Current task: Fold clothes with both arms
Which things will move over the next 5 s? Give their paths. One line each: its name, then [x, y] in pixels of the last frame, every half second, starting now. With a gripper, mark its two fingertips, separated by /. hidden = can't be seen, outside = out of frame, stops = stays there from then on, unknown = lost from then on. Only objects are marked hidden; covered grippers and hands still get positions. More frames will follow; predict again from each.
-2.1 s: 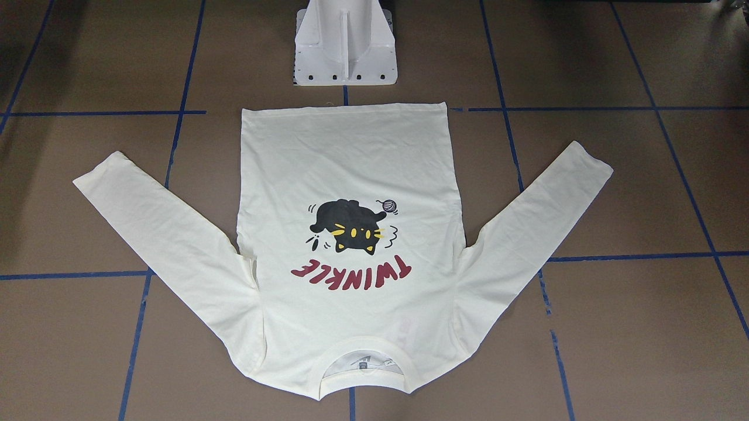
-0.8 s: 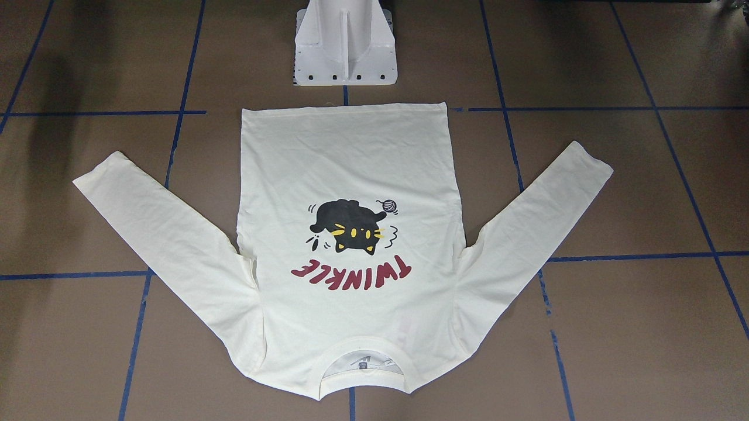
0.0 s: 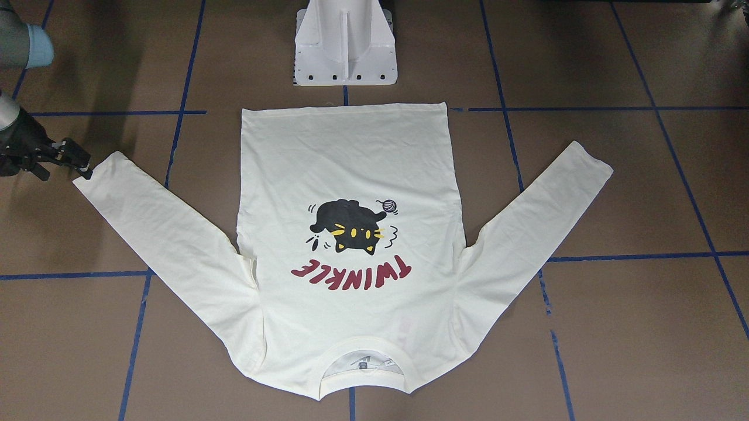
cream long-sleeve cat shirt: [349, 247] [349, 247] [349, 247] [349, 247] [349, 247] [349, 247] [354, 248] [359, 249] [364, 250] [368, 249] [371, 248]
robot's right gripper: [87, 177]/[47, 179] [111, 172]/[73, 173] [118, 170]/[80, 170] [116, 170]/[78, 170] [113, 172]/[83, 172] [103, 172]/[101, 172] [113, 169]/[113, 169] [164, 200]/[163, 200] [263, 259]/[262, 259] [410, 278]/[409, 279] [448, 247]/[447, 248]

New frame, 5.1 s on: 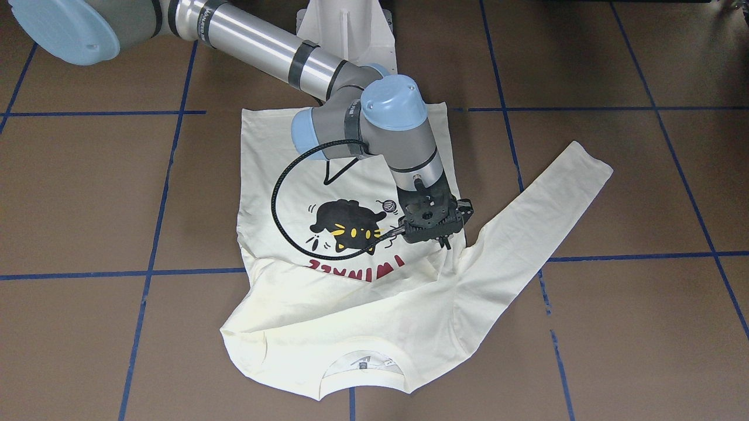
robot's left gripper: outside outside outside outside outside/[748, 188] [709, 179]/[678, 184] [637, 155]/[609, 164] [617, 148]/[588, 159] [615, 154]/[586, 166] [614, 159]/[586, 171] [610, 157]/[581, 169]
robot's right gripper: [452, 246]/[452, 246] [468, 257]/[467, 257] [478, 261]/[461, 266] [500, 246]/[452, 257] [438, 239]/[390, 244] [326, 239]/[277, 239] [220, 215]/[169, 217] [195, 199]/[144, 203] stops

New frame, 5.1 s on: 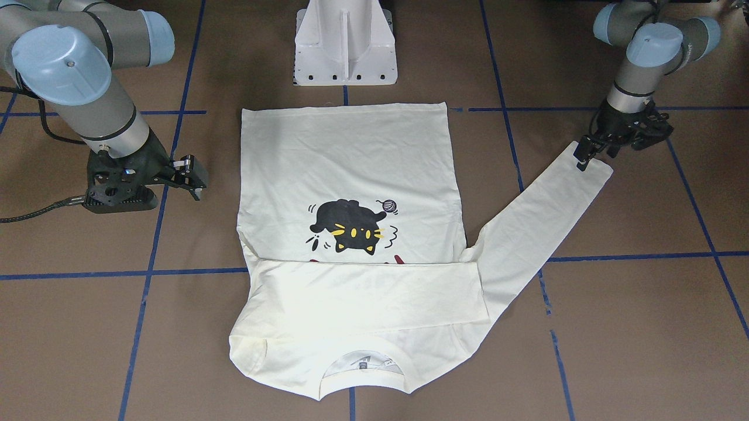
cream long-sleeve cat shirt: [373, 248] [373, 248] [373, 247] [373, 247] [372, 247] [365, 248] [358, 250] stops
robot's left gripper: [610, 157]/[581, 169] [604, 159]/[585, 168] [595, 164]/[590, 166] [584, 159]/[583, 159] [571, 166]/[570, 166] [540, 216]/[539, 216] [446, 247]/[444, 248] [342, 280]/[341, 280] [281, 292]/[270, 294] [297, 283]/[253, 286] [363, 252]/[318, 252]
robot's right gripper: [197, 197]/[146, 200] [198, 195]/[147, 199] [198, 194]/[147, 198] [194, 195]/[143, 198] [158, 190]/[107, 191] [132, 185]/[82, 186] [124, 185]/[75, 185] [123, 185]/[74, 185] [125, 186]/[76, 186] [133, 186]/[85, 186] [182, 178]/[139, 177]

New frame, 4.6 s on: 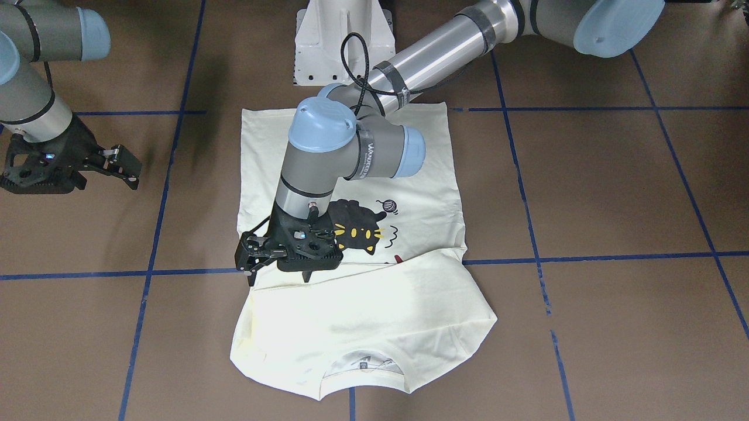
robot's left gripper: [302, 282]/[256, 284] [374, 246]/[330, 246] [461, 191]/[418, 185] [506, 163]/[463, 158] stops
robot's right gripper: [135, 186]/[87, 186] [189, 176]/[147, 175] [241, 150]/[203, 147] [259, 129]/[223, 126] [263, 115]/[228, 113] [264, 113]/[231, 111] [261, 115]/[235, 114] [259, 118]/[234, 116] [257, 119]/[236, 117] [256, 119]/[240, 117] [249, 118]/[246, 118]

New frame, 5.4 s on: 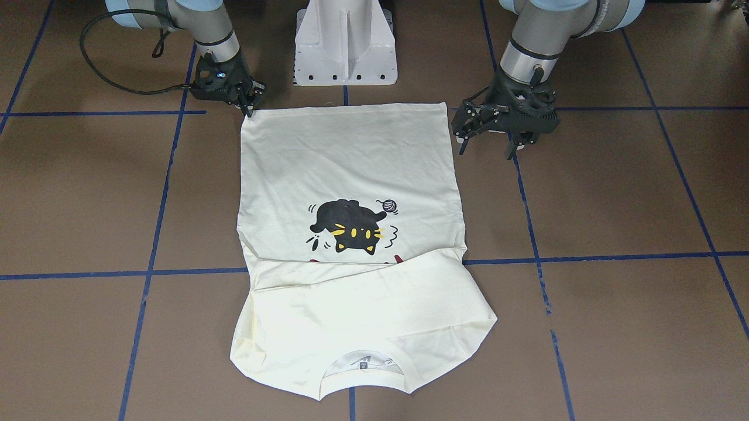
robot's left gripper: [505, 159]/[461, 154] [501, 143]/[463, 144] [465, 115]/[435, 120] [454, 106]/[428, 112] [455, 108]/[432, 115] [455, 108]/[434, 115] [452, 109]/[435, 114] [446, 109]/[435, 113] [446, 109]/[436, 112] [446, 109]/[439, 111] [442, 109]/[442, 109]

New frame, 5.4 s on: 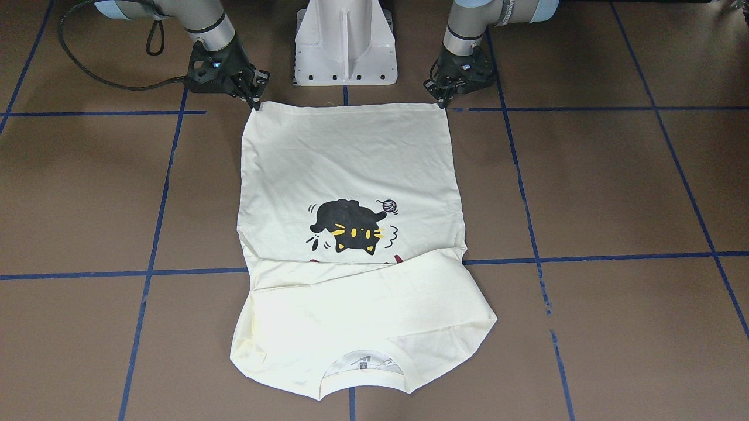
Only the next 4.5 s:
cream long-sleeve cat shirt: [355, 250] [351, 217] [347, 183] [346, 177] [348, 196] [349, 216] [350, 227] stops
robot's left gripper: [439, 101]/[438, 101] [438, 71]/[438, 71] [436, 31]/[435, 31] [432, 20]/[432, 20] [449, 50]/[449, 50] [468, 103]/[468, 103] [493, 170]/[492, 170] [498, 216]/[497, 217] [496, 235]/[495, 235] [489, 240]/[488, 241]
robot's right gripper: [260, 102]/[259, 102] [250, 75]/[249, 75] [235, 36]/[234, 36] [240, 41]/[239, 41] [234, 90]/[233, 90] [222, 149]/[221, 149] [224, 196]/[223, 196] [223, 239]/[222, 238] [236, 265]/[235, 264] [243, 269]/[242, 269]

